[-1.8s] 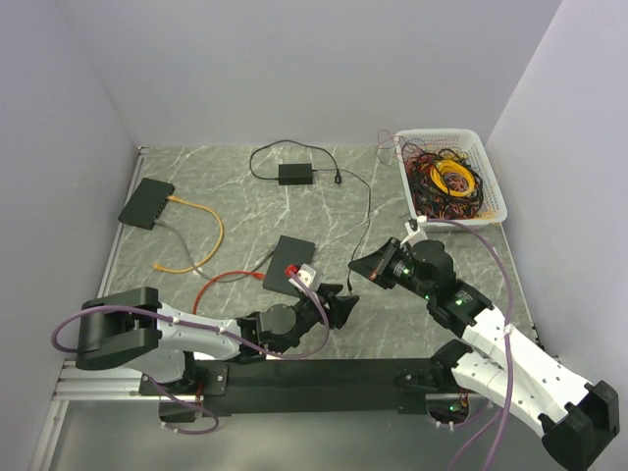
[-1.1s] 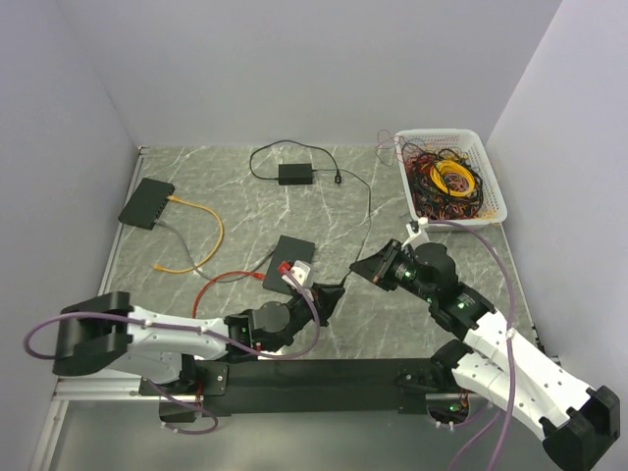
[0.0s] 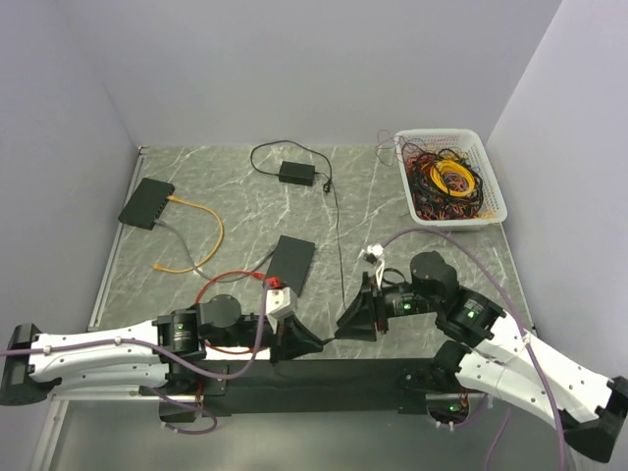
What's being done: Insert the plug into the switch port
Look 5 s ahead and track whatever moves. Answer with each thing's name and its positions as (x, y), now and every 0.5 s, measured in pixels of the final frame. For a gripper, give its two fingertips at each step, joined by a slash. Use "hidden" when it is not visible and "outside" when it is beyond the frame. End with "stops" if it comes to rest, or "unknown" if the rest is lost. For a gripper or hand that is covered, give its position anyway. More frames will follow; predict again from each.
black power plug: (325, 341) (322, 345) (320, 344) (319, 342) (319, 335) (326, 301) (324, 286) (320, 274) (317, 263) (315, 258) (315, 256)
robot's left gripper: (323, 344)/(323, 346) (322, 348)/(322, 350) (321, 346)/(321, 348) (319, 342)/(320, 344) (318, 339)/(319, 343) (290, 291)/(314, 314) (255, 251)/(283, 252) (264, 247)/(282, 246) (270, 249)/(287, 248) (275, 245)/(291, 243) (276, 246)/(292, 244)
robot's right gripper: (334, 334)/(336, 324) (323, 346)/(323, 336) (319, 342)/(319, 339) (318, 343)/(319, 339) (318, 338)/(318, 338) (336, 296)/(336, 296) (326, 284)/(326, 284) (323, 265)/(323, 265) (318, 259)/(319, 259) stops

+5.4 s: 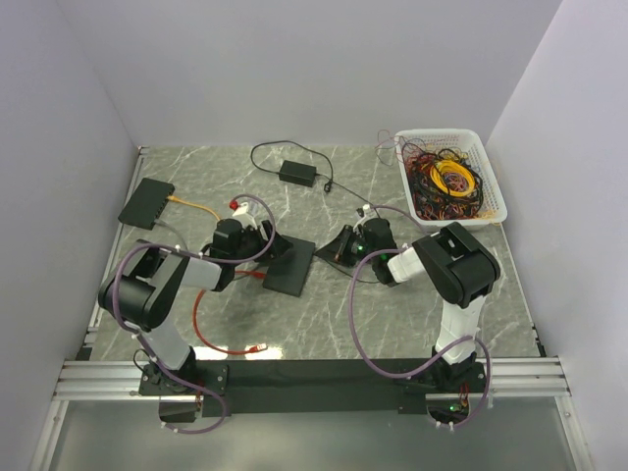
black power plug: (316, 254) (315, 253) (313, 252) (312, 253) (310, 254) (311, 254) (312, 253) (315, 255) (322, 255) (326, 249) (320, 240)
black network switch: (289, 266) (289, 264) (287, 260) (285, 257) (283, 254) (284, 254) (287, 254) (291, 257) (300, 261) (302, 261) (297, 257)
red ethernet cable: (224, 313) (224, 310) (221, 300) (215, 285) (209, 272) (208, 272) (209, 274) (213, 277) (224, 289) (234, 304) (244, 315)
robot's left gripper: (277, 246)/(292, 244) (278, 244)/(293, 243) (280, 238)/(297, 239) (286, 233)/(300, 235) (285, 234)/(298, 235) (284, 235)/(296, 235) (285, 233)/(298, 233) (292, 237)/(306, 236) (297, 242)/(312, 240) (292, 245)/(309, 243) (279, 244)/(299, 240)
robot's right gripper: (318, 253)/(318, 253) (317, 252)/(317, 252) (315, 252)/(315, 252) (316, 252)/(316, 252) (309, 255)/(310, 255) (309, 254)/(310, 254) (311, 251)/(313, 252) (310, 253)/(321, 254) (314, 252)/(331, 254) (312, 243)/(329, 245) (298, 231)/(316, 232)

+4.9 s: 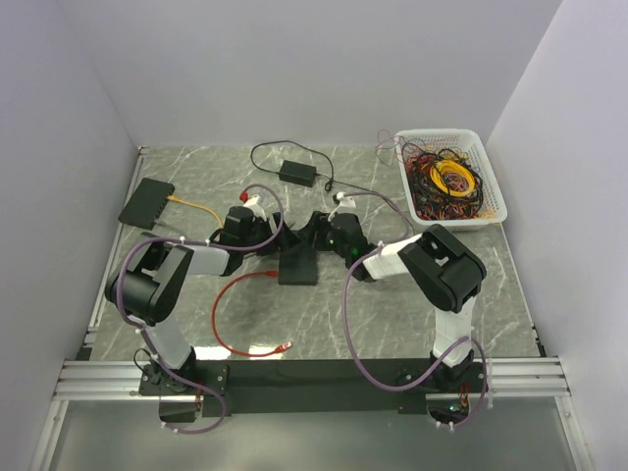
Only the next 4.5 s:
robot's left gripper: (280, 244)/(300, 241) (266, 223)/(290, 219) (225, 198)/(254, 193) (181, 256)/(208, 239) (161, 267)/(191, 249) (169, 239)/(201, 228) (166, 233)/(197, 222) (169, 229)/(201, 219) stops
robot's right gripper: (299, 232)/(316, 233) (301, 216)/(320, 214) (323, 196)/(345, 193) (369, 249)/(389, 244) (377, 256)/(397, 251) (367, 245)/(399, 241) (404, 225)/(437, 231) (421, 227)/(452, 237) (416, 224)/(447, 230) (414, 223)/(445, 228)

